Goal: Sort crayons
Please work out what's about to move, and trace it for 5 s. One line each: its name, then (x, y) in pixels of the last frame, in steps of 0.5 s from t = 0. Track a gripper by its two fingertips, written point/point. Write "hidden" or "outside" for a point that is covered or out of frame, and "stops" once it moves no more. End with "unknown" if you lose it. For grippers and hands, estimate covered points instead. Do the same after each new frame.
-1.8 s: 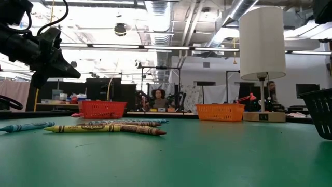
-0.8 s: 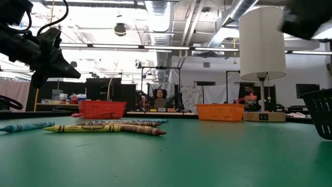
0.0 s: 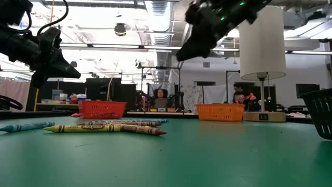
blue crayon: (147, 121) (147, 121) (147, 121) (147, 121) (148, 121) (149, 121) (150, 121) (150, 122) (150, 122) (152, 121) (155, 119)
blue crayon: (153, 121) (153, 121) (153, 121) (153, 121) (154, 121) (158, 122) (162, 122) stops
blue crayon: (155, 122) (155, 122) (155, 122) (155, 122) (156, 122) (160, 123) (165, 123) stops
robot's right gripper: (176, 56)/(176, 59) (154, 81)/(152, 81) (147, 103)/(142, 102) (149, 115)/(145, 113) (156, 123)/(152, 121) (170, 125)/(166, 124) (159, 112)/(156, 112) (143, 111)/(141, 110) (150, 125)/(149, 123) (153, 126)/(153, 125) (154, 118)/(154, 118)

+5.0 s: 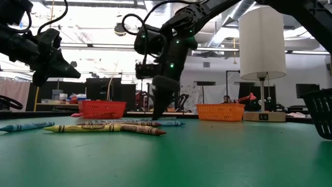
blue crayon: (155, 119) (177, 87) (211, 88) hidden hidden hidden hidden hidden hidden hidden hidden
blue crayon: (164, 123) (164, 123) (164, 123) (164, 123) (164, 123) (164, 123) (164, 123) (164, 123) (167, 123) (171, 123) (170, 106)
robot's right gripper: (154, 118)/(154, 118) (176, 86)/(176, 86) (209, 89)/(209, 89) (214, 88)/(214, 88) (220, 96)/(222, 95) (199, 92)/(202, 91) (168, 97)/(167, 97) (158, 109)/(157, 108) (162, 124)/(161, 123) (168, 127)/(168, 127) (164, 108)/(164, 108)

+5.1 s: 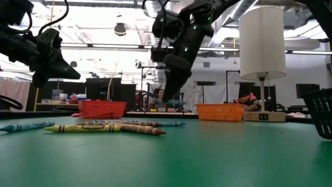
blue crayon: (170, 102) (204, 83) (211, 88) (218, 93) hidden hidden hidden hidden hidden hidden hidden
robot's right gripper: (164, 101)/(164, 101) (201, 83)/(201, 83) (216, 89)/(216, 89) (217, 94)/(217, 94) (215, 95)/(218, 94) (203, 87)/(206, 87) (173, 78)/(172, 79) (164, 92)/(163, 94) (162, 111)/(161, 111) (168, 131)/(167, 130) (173, 132)/(173, 132)

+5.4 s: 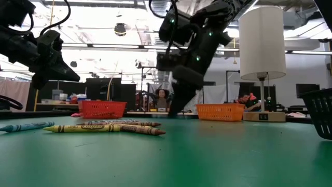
blue crayon: (173, 117) (172, 97) (190, 90) (214, 92) (224, 95) hidden hidden hidden hidden hidden hidden
robot's right gripper: (170, 117)/(170, 117) (173, 97)/(173, 97) (188, 89)/(188, 89) (213, 92)/(213, 92) (223, 95)/(224, 94) (220, 97)/(223, 96) (176, 75)/(179, 76) (135, 62)/(137, 63) (120, 80)/(122, 82) (113, 95)/(114, 95) (112, 108)/(112, 107)

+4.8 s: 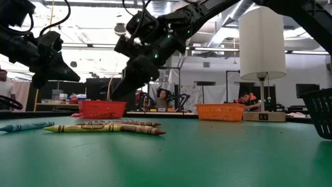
blue crayon: (122, 122) (122, 122) (122, 122) (122, 122) (122, 122) (124, 119) (128, 115) (131, 112) (147, 95) (173, 79) (196, 74)
robot's right gripper: (112, 99)/(112, 98) (111, 106)/(110, 106) (109, 113)/(108, 112) (114, 115)/(114, 114) (119, 119)/(117, 118) (124, 123)/(123, 122) (132, 126)/(132, 126) (131, 121)/(131, 121) (149, 95)/(149, 95) (176, 79)/(176, 79) (201, 72)/(201, 72)

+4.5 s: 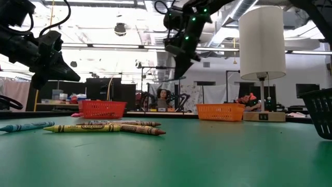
blue crayon: (173, 79) (196, 74) (209, 71) (209, 75) (214, 88) (217, 102) hidden hidden hidden hidden hidden
robot's right gripper: (176, 79)/(176, 79) (201, 72)/(201, 72) (211, 68)/(211, 68) (208, 72)/(208, 72) (215, 88)/(215, 88) (218, 101)/(218, 101) (219, 105)/(220, 105) (209, 97)/(212, 98) (183, 69)/(185, 70) (164, 50)/(166, 52) (132, 42)/(134, 44)

